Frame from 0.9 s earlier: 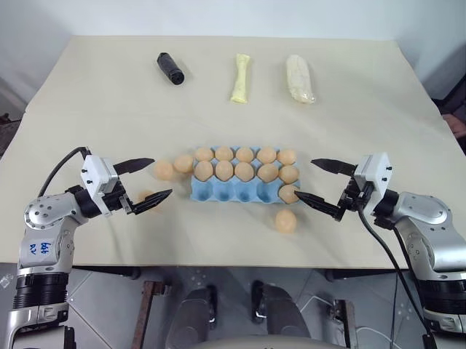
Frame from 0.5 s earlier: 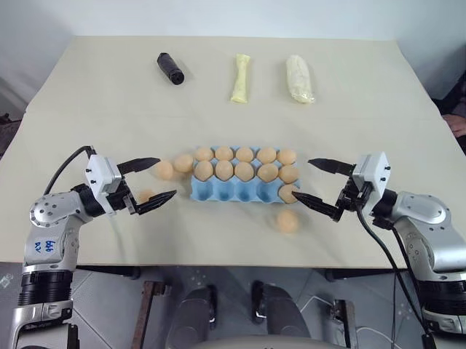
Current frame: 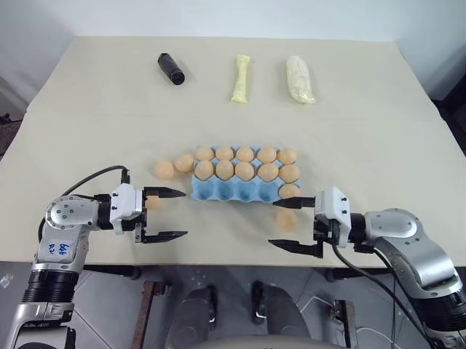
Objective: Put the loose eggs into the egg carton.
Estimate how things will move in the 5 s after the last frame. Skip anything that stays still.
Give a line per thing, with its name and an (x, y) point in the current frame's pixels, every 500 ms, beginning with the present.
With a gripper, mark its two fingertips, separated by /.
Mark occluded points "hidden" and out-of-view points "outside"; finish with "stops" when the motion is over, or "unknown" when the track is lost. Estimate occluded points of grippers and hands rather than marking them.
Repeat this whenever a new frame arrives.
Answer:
brown egg: (285, 220) (287, 221) (295, 228) (286, 216) (268, 195) (264, 191) (265, 191) (266, 191) (269, 190) stops
brown egg: (150, 201) (149, 202) (149, 202) (148, 202) (147, 202) (146, 201) (147, 201) (148, 201) (203, 192) (242, 183) (248, 186)
left gripper: (186, 194)/(189, 232) (186, 199)/(187, 236) (185, 198)/(187, 234) (178, 195)/(183, 230) (166, 192)/(176, 225) (125, 196)/(146, 222) (131, 185)/(155, 206) (148, 188)/(164, 202) (209, 179)/(219, 199) (250, 170)/(257, 193) (192, 175)/(208, 198)
right gripper: (272, 204)/(268, 241) (274, 206)/(269, 236) (276, 214)/(272, 239) (266, 201)/(261, 225) (247, 174)/(240, 207) (266, 175)/(260, 212) (270, 180)/(265, 218) (272, 183)/(266, 221) (298, 179)/(284, 212) (308, 178)/(290, 210) (296, 176)/(279, 209)

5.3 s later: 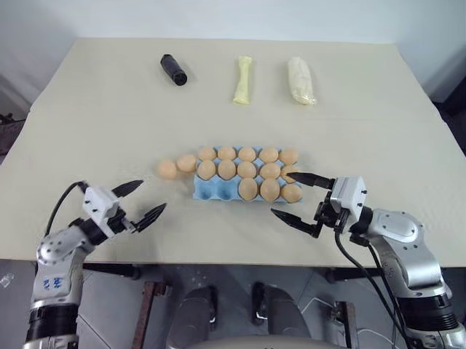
brown egg: (167, 169) (164, 171) (161, 172) (183, 177) (216, 187) (218, 188) (221, 189) stops
brown egg: (187, 163) (184, 164) (183, 159) (183, 155) (182, 154) (183, 155) (183, 156) (186, 156) (186, 156) (183, 156) (186, 168)
left gripper: (144, 180)/(167, 203) (141, 166)/(165, 183) (159, 158)/(176, 171) (189, 165)/(200, 180) (226, 174)/(232, 194) (188, 171)/(202, 191) (151, 169)/(171, 187) (158, 157)/(178, 177) (183, 147)/(197, 164) (181, 146)/(195, 160) (188, 158)/(199, 174)
right gripper: (286, 174)/(270, 208) (278, 175)/(264, 210) (277, 174)/(264, 209) (283, 174)/(268, 208) (291, 174)/(275, 208) (288, 176)/(273, 210) (284, 177)/(270, 212) (282, 175)/(268, 210) stops

